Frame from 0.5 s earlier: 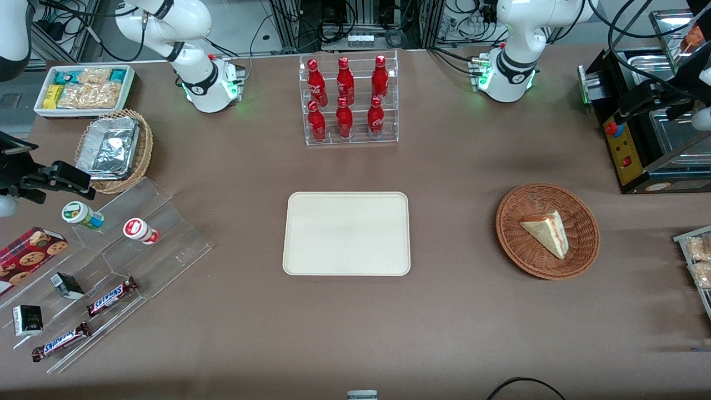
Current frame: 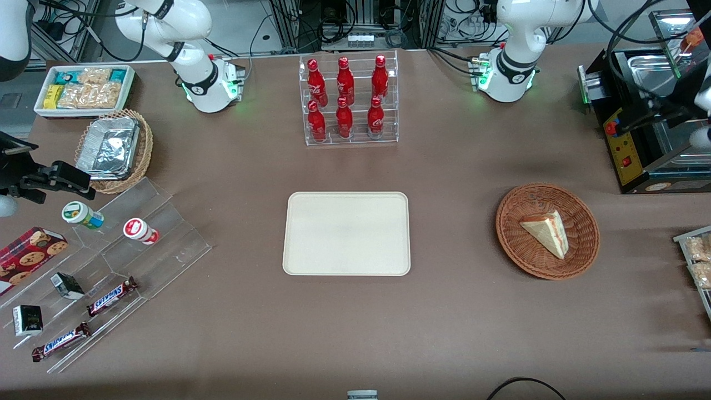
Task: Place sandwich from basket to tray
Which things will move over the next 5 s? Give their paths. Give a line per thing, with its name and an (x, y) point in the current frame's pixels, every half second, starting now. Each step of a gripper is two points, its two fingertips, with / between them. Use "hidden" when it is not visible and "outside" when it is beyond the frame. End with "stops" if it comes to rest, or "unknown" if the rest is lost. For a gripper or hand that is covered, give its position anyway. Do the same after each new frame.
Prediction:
triangular sandwich: (549, 232) (549, 232) (549, 232) (549, 232) (549, 232) (539, 232) (522, 232) (505, 231) (451, 223) (395, 215) (379, 218)
gripper: (619, 131)/(666, 124) (599, 180)/(634, 158) (577, 224)/(597, 197) (548, 232)/(563, 205) (542, 232)/(559, 207) (541, 231)/(554, 213) (550, 221)/(556, 214) (511, 210)/(516, 206) (442, 196)/(448, 194) (391, 200)/(397, 199) (379, 200)/(385, 199)

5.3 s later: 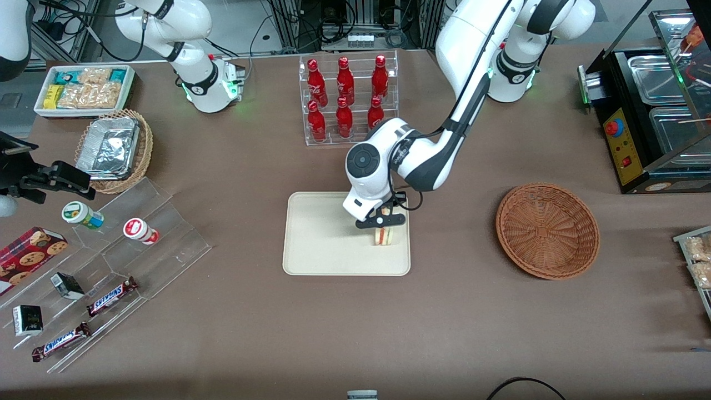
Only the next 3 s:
gripper: (383, 209)/(388, 208) (382, 213)/(388, 212) (370, 211)/(396, 207) (389, 190)/(424, 183) (469, 165)/(508, 151) (539, 144)/(581, 133) (587, 127)/(631, 118)

